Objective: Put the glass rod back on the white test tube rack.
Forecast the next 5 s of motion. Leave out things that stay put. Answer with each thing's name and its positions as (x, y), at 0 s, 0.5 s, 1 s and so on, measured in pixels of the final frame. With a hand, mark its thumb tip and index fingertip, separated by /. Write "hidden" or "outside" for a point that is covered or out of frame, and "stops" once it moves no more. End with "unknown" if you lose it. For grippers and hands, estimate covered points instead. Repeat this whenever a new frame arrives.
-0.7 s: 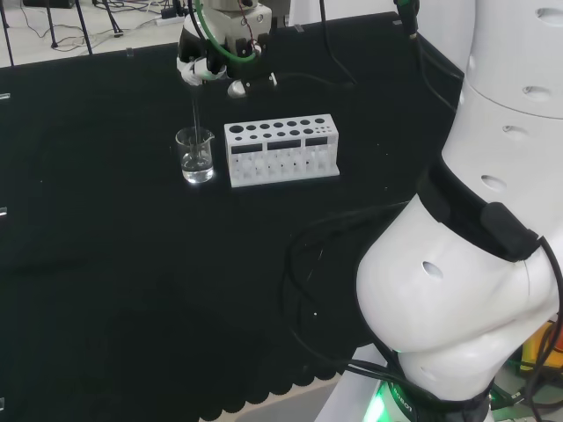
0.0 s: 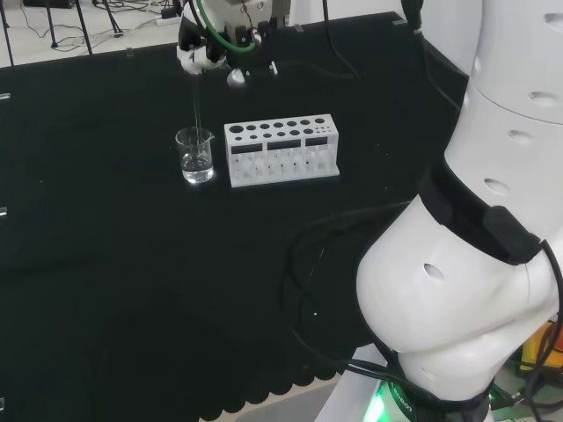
glass rod: (197, 110) (224, 92) (252, 73) (272, 60) (263, 66) (255, 72) (254, 80) (254, 89) (254, 98) (254, 105) (254, 112)
robot hand: (200, 64)/(189, 67) (229, 47)/(218, 49) (257, 29)/(248, 30) (279, 16)/(269, 17) (271, 22)/(261, 23) (263, 27)/(252, 30) (262, 35)/(251, 38) (262, 44)/(251, 47) (262, 53)/(252, 55) (262, 61)/(252, 63) (262, 69)/(252, 71)

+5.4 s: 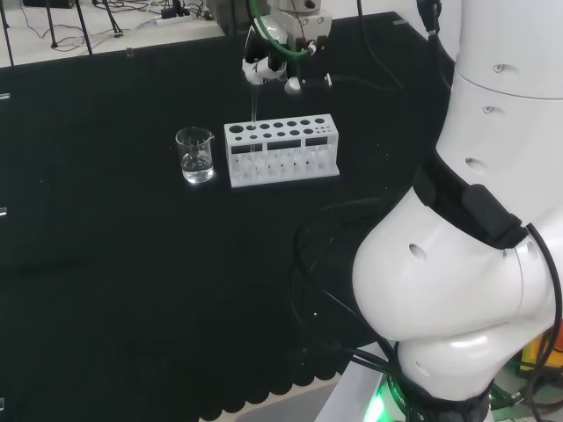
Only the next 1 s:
robot hand: (262, 75)/(252, 76) (263, 78)/(249, 67) (265, 82)/(246, 57)

